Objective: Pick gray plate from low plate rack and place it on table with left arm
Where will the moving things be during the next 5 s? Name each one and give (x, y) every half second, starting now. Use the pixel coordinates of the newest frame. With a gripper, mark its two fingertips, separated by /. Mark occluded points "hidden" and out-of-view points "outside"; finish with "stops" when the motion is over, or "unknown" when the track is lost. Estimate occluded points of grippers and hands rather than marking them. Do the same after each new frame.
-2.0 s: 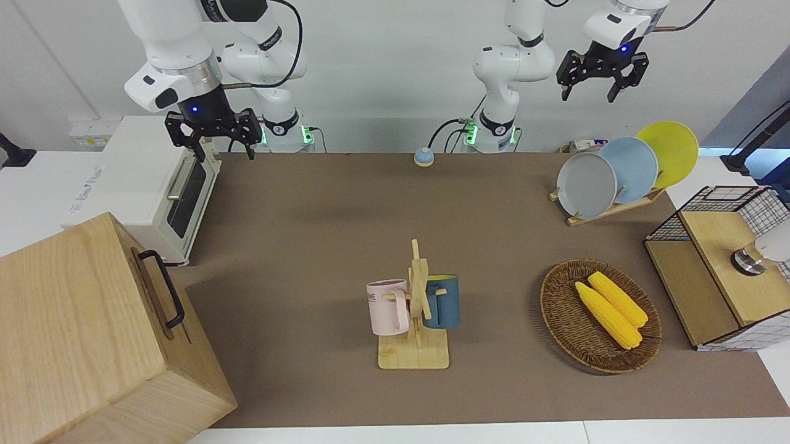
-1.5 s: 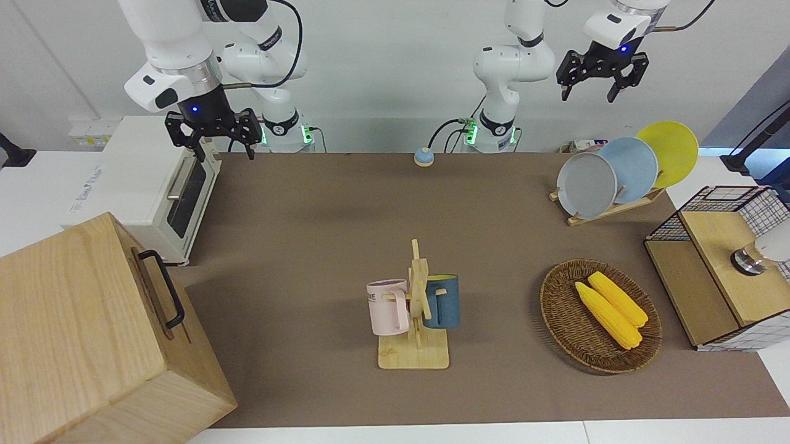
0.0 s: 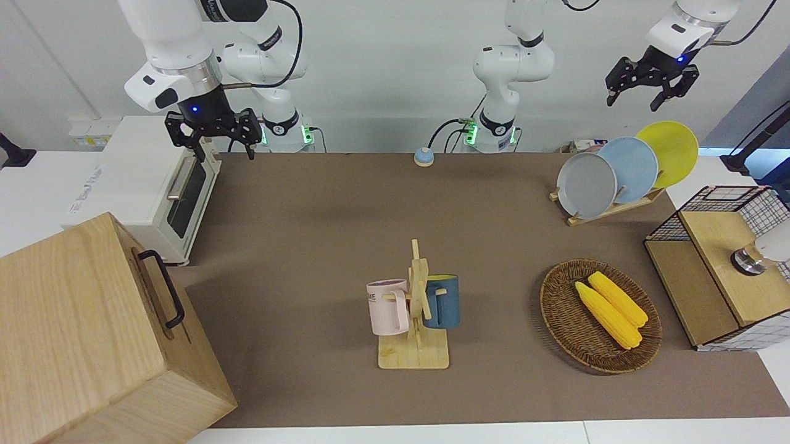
gray plate: (586, 185) (586, 185) (586, 185) (586, 185) (586, 185) (586, 185) (586, 185) (585, 185) (589, 179) (599, 162) (610, 144)
robot's left gripper: (611, 103)/(651, 107) (609, 123)/(648, 127) (605, 144)/(642, 146) (600, 156)/(636, 157) (597, 167)/(631, 167) (589, 175)/(623, 176) (589, 177)/(619, 177) (599, 179)/(605, 179) (599, 179)/(604, 179) (605, 170)/(609, 170) (625, 140)/(628, 140)

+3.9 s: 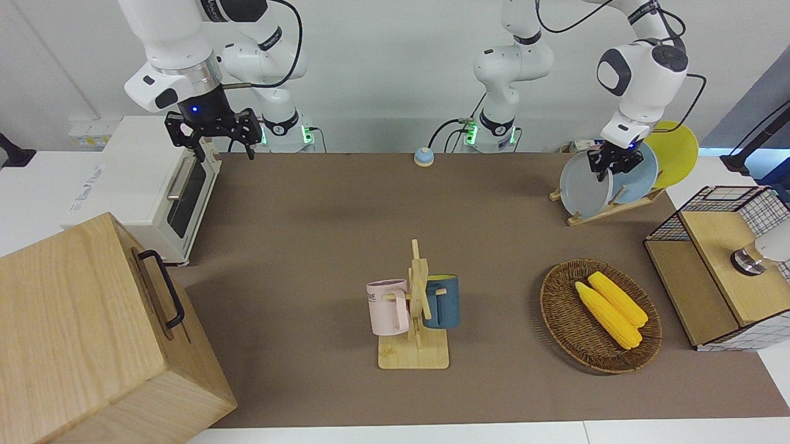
gray plate: (586, 184) (597, 166) (607, 149) (602, 133) (588, 120) (558, 123) (533, 141) (515, 160) (497, 169) (492, 177) (484, 185)
robot's left gripper: (599, 179)/(604, 179) (602, 174)/(606, 174) (620, 149)/(624, 149) (627, 122)/(631, 122) (604, 114)/(607, 114) (575, 119)/(578, 120) (551, 139)/(554, 139) (531, 158)/(533, 159) (512, 168)/(514, 169) (508, 177)/(510, 178) (505, 185)/(508, 187)

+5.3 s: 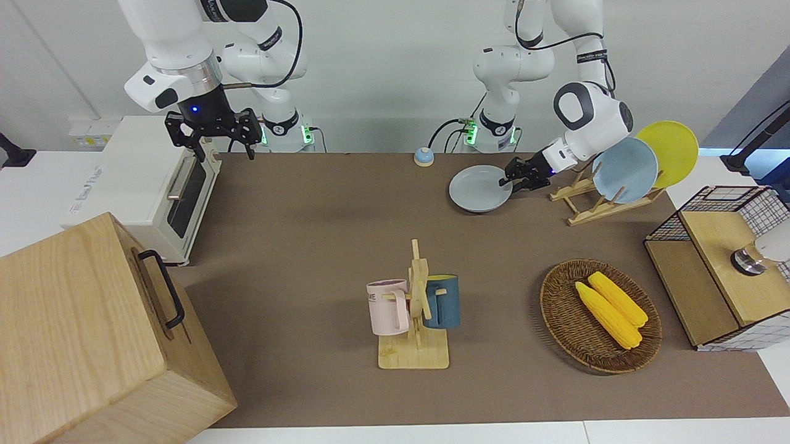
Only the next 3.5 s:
robot's left gripper: (502, 185)/(511, 190) (500, 179)/(522, 191) (514, 166)/(542, 175) (541, 138)/(574, 145) (562, 119)/(600, 123) (558, 118)/(598, 120) (558, 128)/(598, 130) (556, 134)/(595, 137)

